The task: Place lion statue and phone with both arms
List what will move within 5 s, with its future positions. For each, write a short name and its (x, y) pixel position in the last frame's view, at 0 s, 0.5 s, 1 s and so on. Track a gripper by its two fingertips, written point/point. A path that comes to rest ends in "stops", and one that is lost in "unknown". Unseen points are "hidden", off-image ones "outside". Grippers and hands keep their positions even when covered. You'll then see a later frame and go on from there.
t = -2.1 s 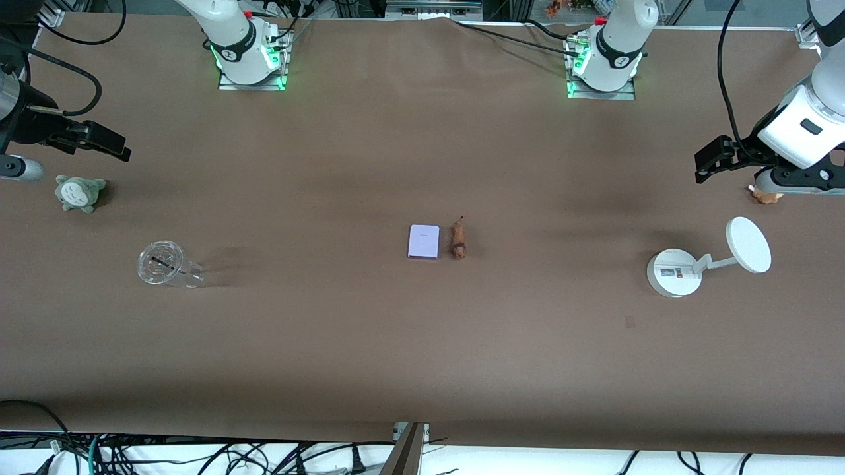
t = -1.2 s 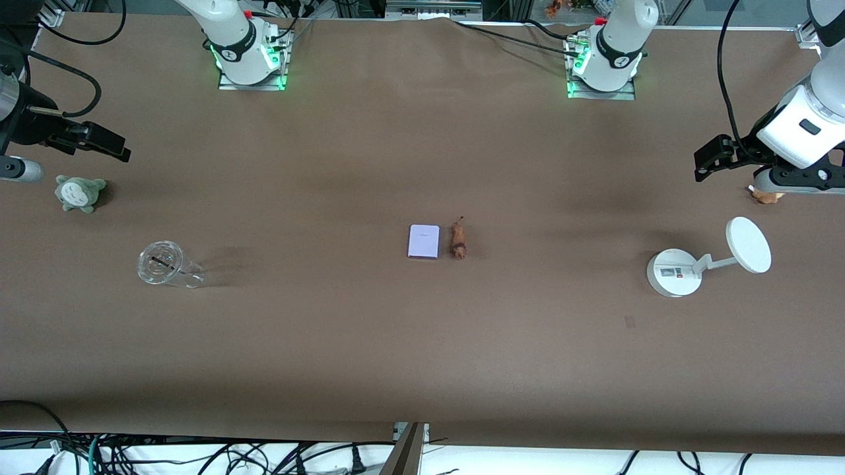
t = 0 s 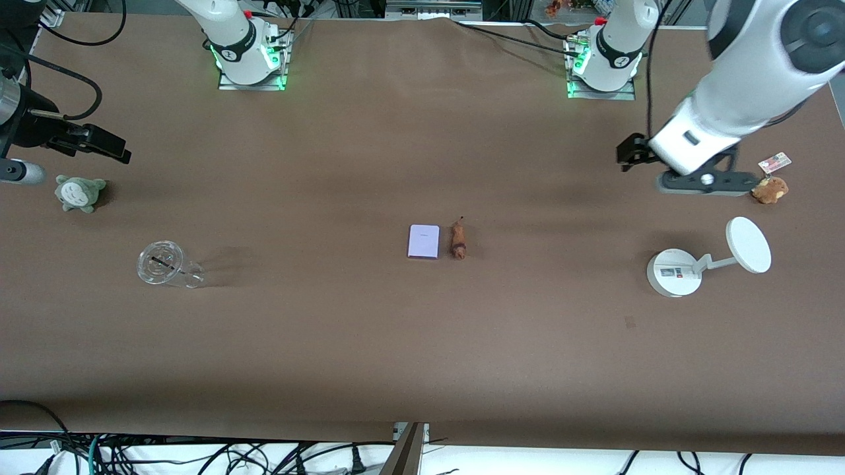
brown lion statue: (458, 240) hidden hidden hidden hidden hidden hidden hidden hidden hidden (631, 270)
robot's left gripper: (625, 166)/(675, 168) (543, 203)/(586, 209) (474, 220)/(512, 227) (450, 242)/(485, 245) (441, 235)/(473, 238) (454, 245)/(467, 246) (507, 267)/(521, 266) (596, 273)/(610, 273) (622, 268)/(636, 269) (623, 273)/(639, 274) (622, 267)/(660, 269)
robot's right gripper: (78, 153)/(126, 159) (81, 162)/(129, 169) (91, 175)/(138, 182) (98, 182)/(144, 189) (122, 204)/(167, 209) (175, 230)/(218, 234) (246, 243)/(286, 247) (320, 243)/(356, 251) (380, 236)/(413, 246) (404, 231)/(436, 242) (406, 230)/(438, 240)

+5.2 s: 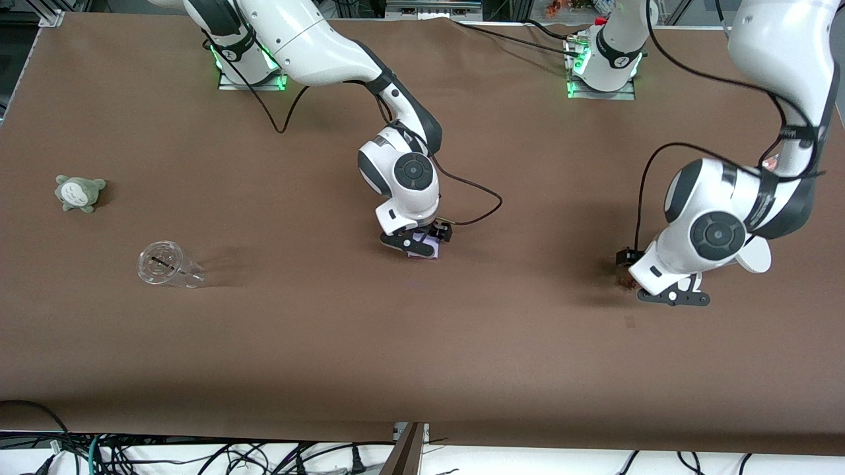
lavender folded phone: (424, 241) (424, 241) (424, 241) (424, 241) (423, 245) (422, 246) (422, 247) (422, 247) (422, 247) (419, 250) (377, 271)
robot's left gripper: (627, 262)/(669, 265) (619, 222)/(667, 228) (640, 205)/(693, 209) (697, 189)/(752, 191) (713, 183)/(766, 182) (701, 175)/(756, 176) (696, 178)/(750, 179) stops
robot's right gripper: (406, 230)/(438, 240) (407, 232)/(439, 241) (407, 233)/(439, 241) (410, 234)/(438, 241) (410, 235)/(438, 242) (401, 249)/(429, 255) (401, 243)/(435, 250) (407, 237)/(440, 243) (409, 241)/(442, 246) (411, 243)/(439, 248) (365, 267)/(395, 271)

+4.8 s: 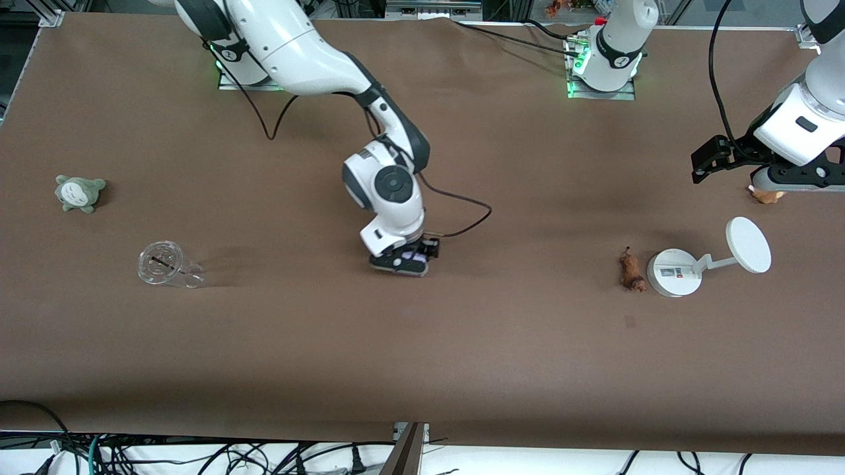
lavender folded phone: (412, 255) (332, 289) (279, 289) (245, 277) (241, 272) stops
robot's right gripper: (398, 254)/(426, 258) (316, 281)/(346, 286) (260, 284)/(291, 288) (226, 273)/(257, 274) (224, 268)/(255, 268) (219, 269)/(255, 267) (212, 271)/(251, 268) (160, 263)/(206, 261) (97, 238)/(149, 237) (74, 186)/(124, 184) (67, 153)/(117, 152)

